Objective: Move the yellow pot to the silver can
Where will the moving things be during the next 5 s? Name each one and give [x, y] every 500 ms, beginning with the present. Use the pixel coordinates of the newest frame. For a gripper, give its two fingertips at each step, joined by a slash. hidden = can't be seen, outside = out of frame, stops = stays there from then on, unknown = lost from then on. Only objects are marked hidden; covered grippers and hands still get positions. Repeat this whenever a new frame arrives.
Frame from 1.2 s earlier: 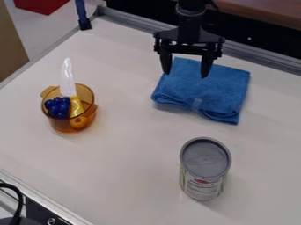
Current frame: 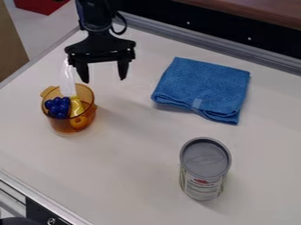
translucent yellow pot: [69, 108] [69, 108] [69, 108] [69, 108] [69, 108] [71, 108] [72, 106] [79, 104] [87, 114] [95, 127] [107, 140]
blue toy grapes: [58, 107] [58, 107] [58, 107] [57, 107] [57, 108] [59, 108] [61, 105] [68, 102] [78, 110] [88, 121] [100, 132]
toy knife with yellow handle: [72, 94] [72, 94] [72, 94] [71, 95] [71, 95] [72, 94] [76, 92] [86, 91] [97, 101] [107, 115] [119, 130]
black robot gripper: [87, 83]/[122, 79] [78, 85]/[113, 79] [81, 100]/[115, 91] [85, 107]/[117, 97] [87, 110]/[119, 101] [91, 112]/[114, 107] [95, 112]/[106, 110] [103, 114]/[109, 114] [110, 129]/[117, 131] [117, 148]/[123, 151] [126, 164]/[131, 168]

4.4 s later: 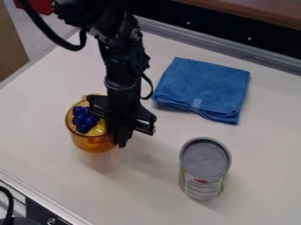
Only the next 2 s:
translucent yellow pot: [93, 124] [104, 137] [116, 150] [120, 153] [124, 155]
blue toy grapes: [85, 119] [98, 130] [111, 140] [113, 143] [116, 146]
toy knife with yellow handle: [104, 112] [116, 127] [128, 143] [131, 145] [135, 147]
black robot gripper: [116, 144]/[122, 147] [124, 161]/[130, 165] [133, 178]/[138, 182] [131, 170]/[145, 183] [128, 163]/[152, 183]

